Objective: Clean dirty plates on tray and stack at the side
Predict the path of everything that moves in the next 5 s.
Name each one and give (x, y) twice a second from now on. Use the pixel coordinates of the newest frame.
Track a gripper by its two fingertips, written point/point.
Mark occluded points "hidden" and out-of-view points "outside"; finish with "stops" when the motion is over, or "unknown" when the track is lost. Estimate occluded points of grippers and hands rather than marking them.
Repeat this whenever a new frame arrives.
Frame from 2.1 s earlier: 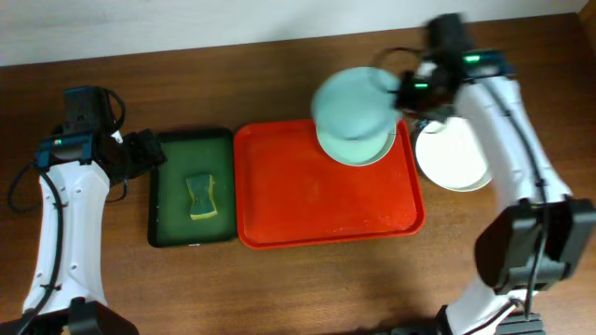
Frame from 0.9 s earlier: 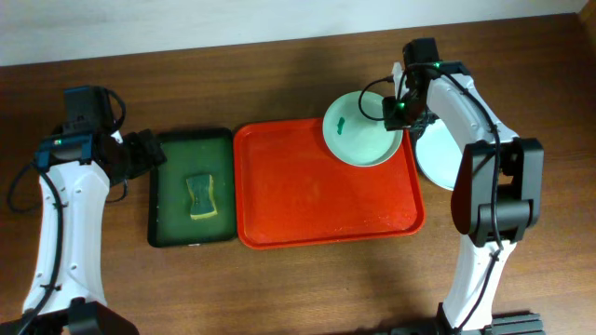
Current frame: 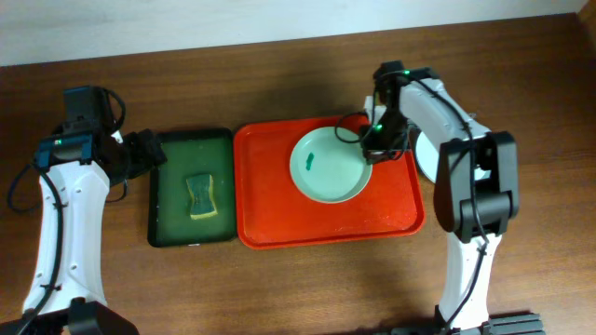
light green plate: (331, 165) (321, 183) (319, 187) (316, 187) (313, 186) (311, 185) (304, 179) stops
robot's left gripper: (109, 179)/(154, 155) (109, 179)/(154, 155) (109, 179)/(154, 155) (109, 179)/(154, 155) (119, 179)/(162, 156) (187, 193)/(212, 189) (204, 197)/(204, 197) (198, 188)/(198, 188) stops
robot's right gripper: (367, 164)/(368, 164) (348, 168)/(364, 162) (348, 178)/(370, 175) (351, 186)/(358, 186) (353, 183)/(353, 183) (351, 183)/(351, 183) (348, 181)/(348, 181) (334, 178)/(354, 180) (337, 180)/(347, 180) (332, 181)/(358, 181) (336, 157)/(369, 154)

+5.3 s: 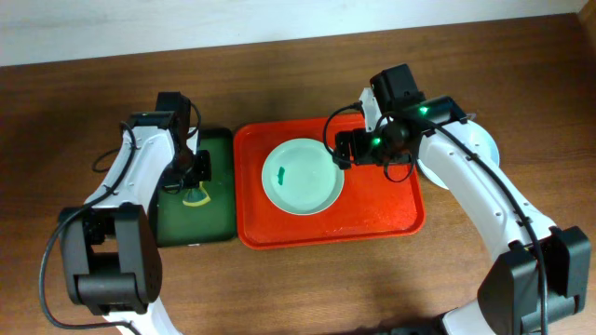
light green plate: (303, 176) (303, 176) (303, 176) (300, 179) (295, 186) (298, 184) stops
green and yellow sponge: (196, 187) (196, 187) (196, 187) (211, 182) (241, 171) (274, 181) (277, 184) (284, 187) (286, 187) (276, 181) (228, 183)
robot's left gripper: (196, 185)/(196, 185) (196, 185)/(196, 185) (196, 185)/(196, 185) (196, 182)/(196, 182) (241, 164)/(241, 164) (278, 177)/(278, 177) (283, 181)/(283, 181) (280, 166)/(280, 166) (306, 189)/(306, 189) (282, 178)/(282, 178) (256, 161)/(256, 161)
robot's right gripper: (335, 158)/(375, 155) (345, 168)/(363, 169) (340, 175)/(350, 177) (342, 179)/(342, 179) (334, 185)/(335, 186) (337, 184)/(338, 184) stops

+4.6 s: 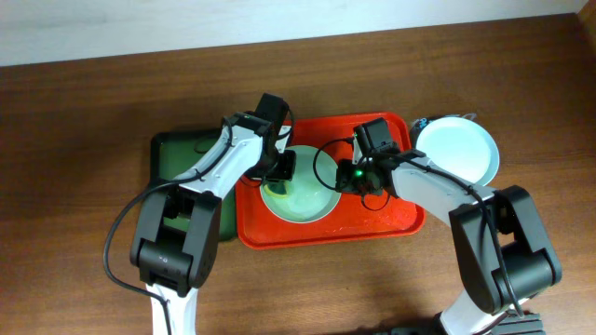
light green plate: (300, 184) (300, 184) (300, 184) (300, 184) (300, 184) (297, 166) (294, 147) (240, 158) (209, 128) (207, 114) (213, 121)
green and yellow sponge: (277, 182) (221, 183) (186, 187) (193, 194) stops
robot's left gripper: (284, 179)/(284, 179) (223, 161)/(223, 161) (188, 193)/(188, 193) (184, 192)/(201, 190) (113, 135)/(161, 118) (108, 136)/(156, 118) stops
robot's right gripper: (339, 183)/(339, 183) (339, 183)/(339, 183) (336, 182)/(341, 183) (333, 182)/(345, 184) (330, 182)/(346, 184) (341, 182)/(342, 182) (337, 149)/(337, 149) (282, 150)/(282, 150) (244, 125)/(245, 125) (239, 107)/(239, 107) (248, 117)/(248, 117)

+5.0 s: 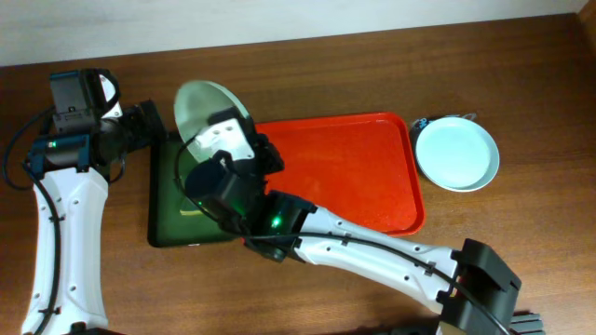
light green plate: (213, 121) (298, 128) (465, 136) (464, 153) (464, 156) (464, 156) (459, 154) stops
robot's right gripper: (250, 121)/(251, 121) (347, 120)/(347, 120) (511, 155)/(511, 155) (485, 156)/(509, 174) (506, 174)/(507, 174) (505, 184)/(505, 184) (502, 191)/(502, 191) (489, 171)/(505, 182) (432, 147)/(471, 161) (428, 137)/(469, 148) (455, 209)/(523, 184)

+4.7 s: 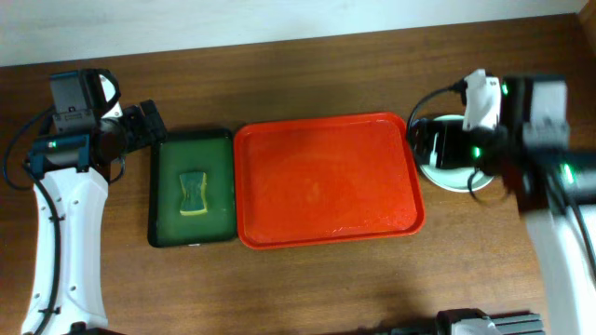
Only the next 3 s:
robot's right gripper: (406, 136)/(456, 132) (499, 252)/(590, 218) (413, 196)/(475, 172) (384, 208)/(429, 187) stops

